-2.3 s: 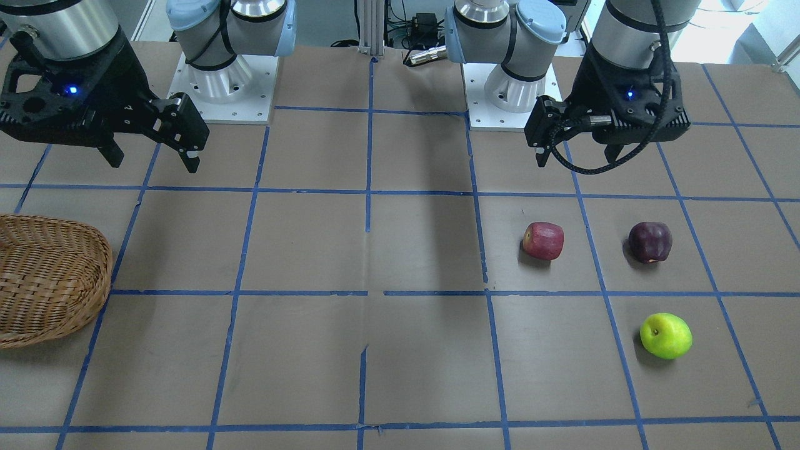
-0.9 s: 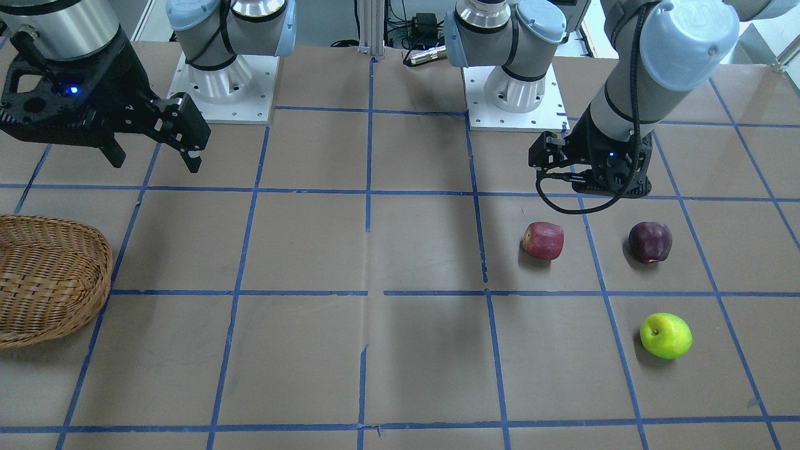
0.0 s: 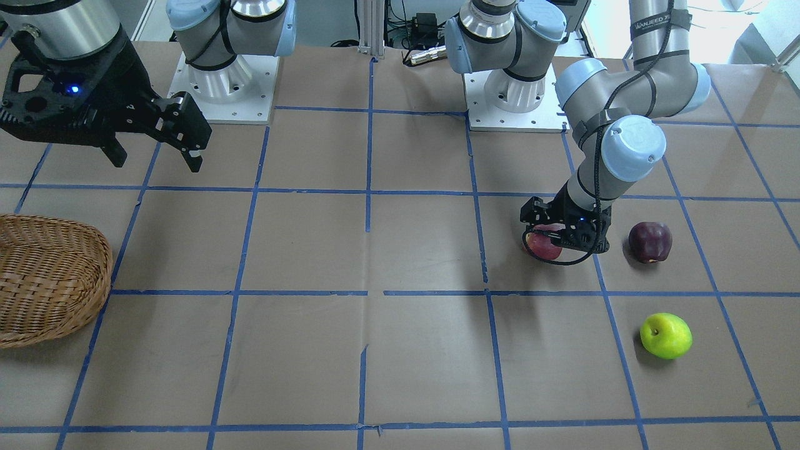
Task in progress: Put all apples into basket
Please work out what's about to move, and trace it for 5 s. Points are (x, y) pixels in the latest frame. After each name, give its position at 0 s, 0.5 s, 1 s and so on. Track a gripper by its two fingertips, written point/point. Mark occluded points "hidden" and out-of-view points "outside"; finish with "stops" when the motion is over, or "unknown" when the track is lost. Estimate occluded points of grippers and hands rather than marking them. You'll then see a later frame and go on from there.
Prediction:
red apple: (542, 241) (512, 252) (482, 263) (451, 274) (421, 287) (391, 300) (364, 312) (364, 312) (364, 312) (360, 312) (330, 312)
dark purple apple: (649, 241) (649, 241) (649, 241) (649, 241) (649, 241) (649, 241) (649, 241) (649, 241) (649, 241) (646, 242) (626, 246)
robot's left gripper: (570, 236)/(528, 228) (563, 239)/(522, 232) (555, 250)/(525, 247) (463, 270)/(433, 271) (393, 288)/(362, 291) (391, 292)/(346, 296) (483, 274)/(436, 276) (637, 235)/(589, 236) (689, 224)/(648, 227) (677, 238)/(638, 238) (667, 242)/(630, 241)
robot's right gripper: (196, 168)/(127, 163) (196, 168)/(127, 163) (197, 168)/(128, 164) (197, 168)/(129, 164) (198, 169)/(129, 164) (198, 169)/(129, 165) (215, 193)/(148, 189) (334, 257)/(277, 257) (373, 279)/(323, 280) (383, 296)/(336, 298) (385, 309)/(343, 311)

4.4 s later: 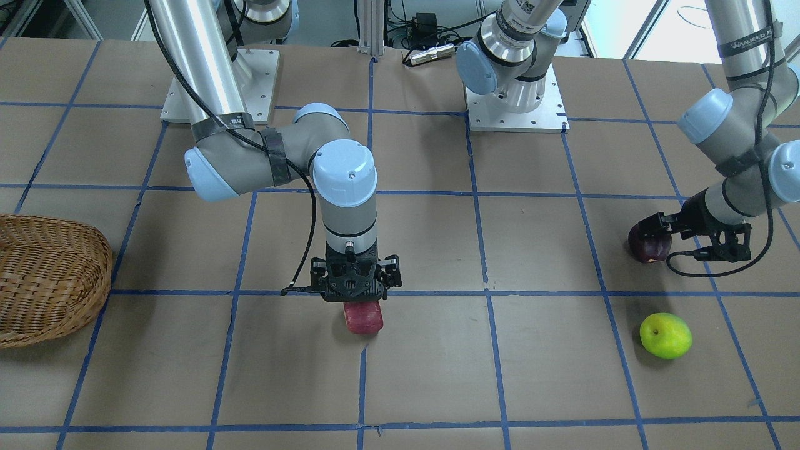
red apple: (364, 312) (333, 312) (303, 312) (268, 312) (123, 308) hidden hidden hidden hidden hidden hidden
dark purple apple: (649, 241) (629, 245) (609, 249) (585, 254) (455, 279) (421, 289) (392, 299) (362, 309) stops
robot's left gripper: (678, 236)/(639, 237) (667, 242)/(630, 241) (664, 241)/(631, 240) (598, 250)/(563, 251) (472, 270)/(435, 275) (400, 294)/(362, 301) (387, 299)/(341, 307) (501, 309)/(452, 314) (667, 289)/(620, 286) (714, 312)/(669, 297) (701, 327)/(661, 311)
robot's right gripper: (382, 295)/(335, 296) (386, 307)/(342, 310) (379, 312)/(345, 313) (292, 309)/(253, 306) (148, 306)/(106, 304) (18, 294)/outside outside outside outside (63, 274)/(2, 281) (240, 281)/(186, 279)

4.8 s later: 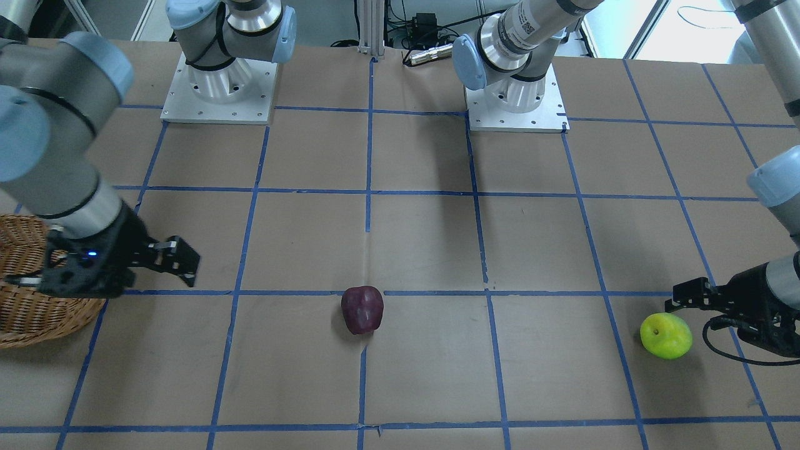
dark purple apple: (362, 309) (362, 309) (362, 309) (362, 309) (362, 309) (282, 307) (198, 305) (124, 299) (74, 280) (24, 261) (4, 254)
green apple: (665, 335) (665, 335) (666, 335) (667, 336) (599, 329) (528, 319) (457, 310) (403, 303) (394, 303) (386, 304) (382, 304)
robot's left gripper: (709, 324)/(667, 308) (692, 332)/(653, 317) (686, 337)/(649, 324) (682, 334)/(652, 327) (614, 321)/(584, 323) (478, 303)/(443, 309) (442, 294)/(408, 300) (413, 290)/(379, 296) (399, 294)/(361, 298) (460, 297)/(409, 300) (562, 226)/(504, 225)
robot's right gripper: (185, 281)/(129, 282) (324, 281)/(274, 276) (372, 301)/(324, 296) (380, 308)/(335, 304) (381, 307)/(338, 303) (377, 308)/(336, 306) (279, 303)/(234, 302) (124, 293)/(74, 294) (24, 288)/outside (8, 280)/outside (53, 271)/outside

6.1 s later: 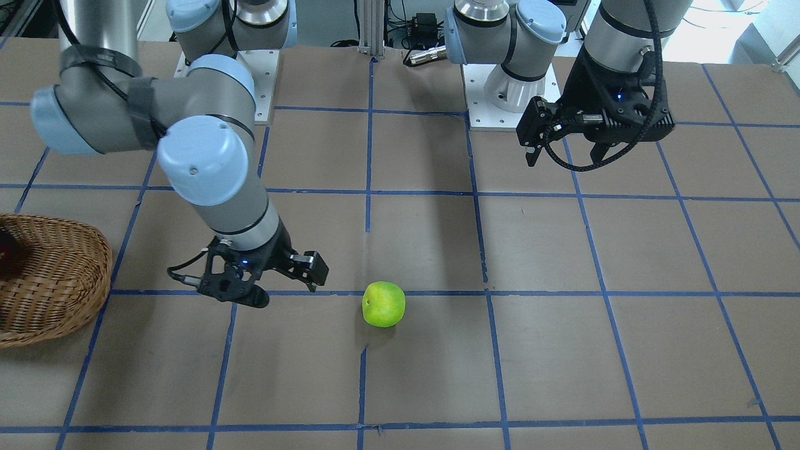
green apple: (382, 304) (382, 304) (382, 304) (382, 304) (364, 303) (278, 297) (145, 287) (14, 278) stops
robot's right gripper: (313, 285)/(263, 274) (394, 299)/(346, 288) (410, 304)/(364, 295) (410, 309)/(366, 301) (397, 307)/(360, 301) (301, 300)/(261, 295) (154, 277)/(110, 278) (40, 273)/outside (26, 280)/outside (1, 226)/outside (72, 153)/(11, 156)

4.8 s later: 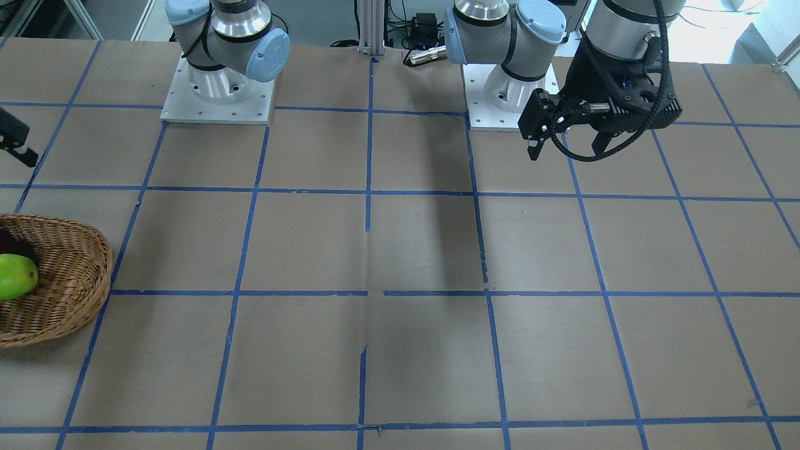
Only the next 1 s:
green apple: (12, 276) (7, 294) (6, 295)
robot's right gripper: (37, 165)/outside (153, 148)/(89, 142) (203, 156)/(138, 150)

